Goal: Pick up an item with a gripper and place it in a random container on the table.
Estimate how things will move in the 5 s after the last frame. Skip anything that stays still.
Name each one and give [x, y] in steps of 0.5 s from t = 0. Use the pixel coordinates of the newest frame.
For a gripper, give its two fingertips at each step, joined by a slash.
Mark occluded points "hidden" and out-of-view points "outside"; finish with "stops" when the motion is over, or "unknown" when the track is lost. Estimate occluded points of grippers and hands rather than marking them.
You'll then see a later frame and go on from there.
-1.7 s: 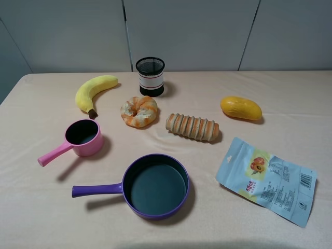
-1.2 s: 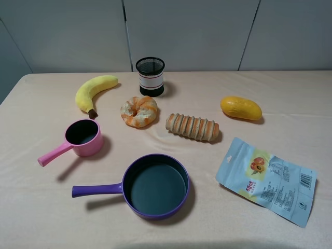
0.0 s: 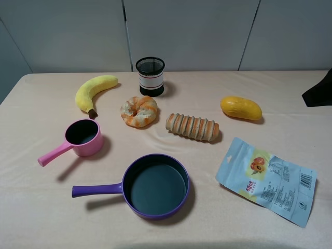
striped bread roll: [192, 128] [192, 128] [192, 128] [192, 128] [192, 128] [192, 128] [192, 128] [192, 128] [193, 125] [196, 120] [198, 115]
black robot gripper: [307, 106]/[304, 99] [271, 112]/[268, 107] [235, 107]/[233, 103] [214, 122]/[214, 119] [205, 130]/[209, 121] [196, 139]/[205, 123] [192, 142]/[201, 125] [195, 138]/[200, 125] [197, 135]/[201, 122] [198, 129]/[203, 117] [199, 123]/[204, 112]

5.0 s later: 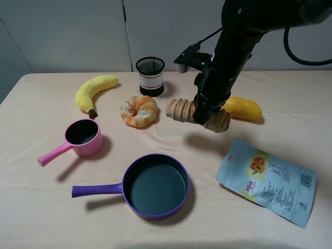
striped bread roll: [198, 115] [186, 134] [169, 153] [152, 172] [154, 177] [156, 181] stops
black robot gripper: [199, 123]/[204, 112] [181, 142]/[189, 129] [161, 165]/[171, 149] [140, 188]/[152, 170] [143, 196]/[154, 176] [145, 203]/[157, 180] [145, 203]/[161, 174] [140, 186]/[157, 166] [156, 172]/[164, 164] [199, 142]/[199, 137] [252, 133]/[247, 126]

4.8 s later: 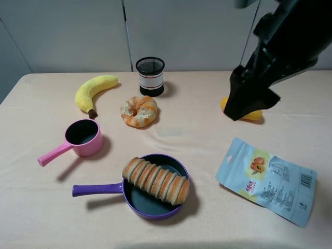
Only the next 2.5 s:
black robot gripper: [232, 120]/[229, 114] [282, 155]/[275, 146] outside outside outside outside

